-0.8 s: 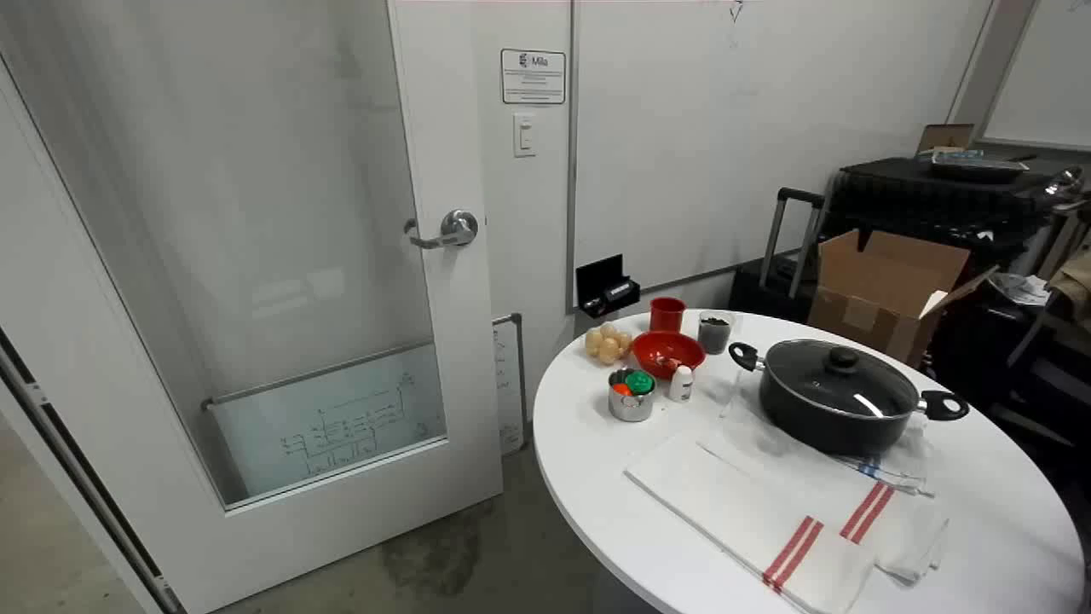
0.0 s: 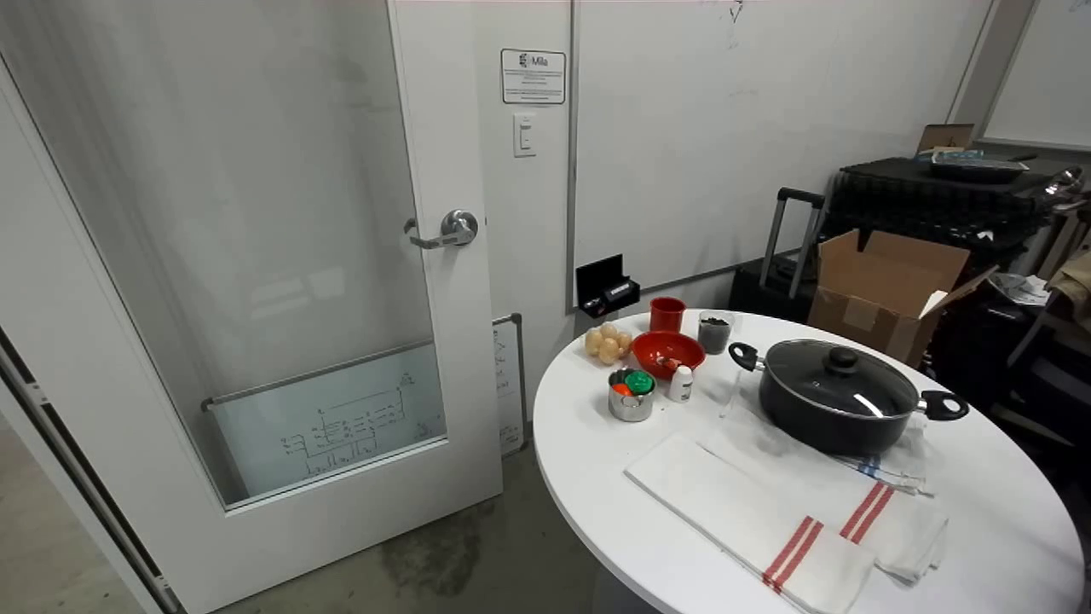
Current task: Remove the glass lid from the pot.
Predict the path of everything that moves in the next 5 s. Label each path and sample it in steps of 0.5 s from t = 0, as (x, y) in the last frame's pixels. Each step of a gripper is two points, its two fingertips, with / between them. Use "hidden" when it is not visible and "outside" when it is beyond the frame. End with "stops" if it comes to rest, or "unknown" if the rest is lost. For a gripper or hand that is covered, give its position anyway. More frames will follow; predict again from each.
gripper: outside outside (1035, 236)/(1002, 248) (949, 277)/(921, 292) (894, 303)/(872, 320) (867, 332)/(850, 349) (857, 342)/(843, 359) (854, 348)/(841, 363) (851, 355)/(841, 368) (851, 358)/(844, 365) (848, 341)/(842, 349)

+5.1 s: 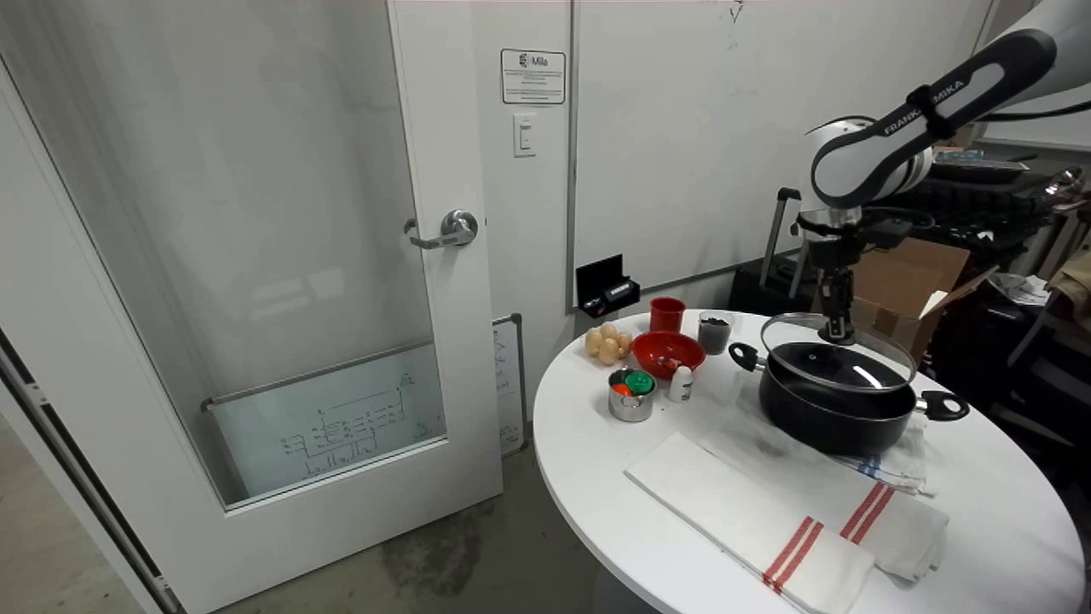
glass lid with black knob: (839, 350) (816, 354) (793, 358) (771, 372) (753, 398) (740, 420) (730, 432) (722, 437) (714, 442) (727, 456) (735, 467)
gripper: (846, 330)/(840, 338) (827, 307)/(824, 316) (799, 321)/(799, 332) (769, 342)/(771, 356) (753, 370)/(755, 385) (739, 391)/(743, 408) (729, 405)/(735, 421) (731, 416)/(736, 433) (717, 414)/(720, 429) (728, 427)/(732, 444) (734, 438)/(739, 454)

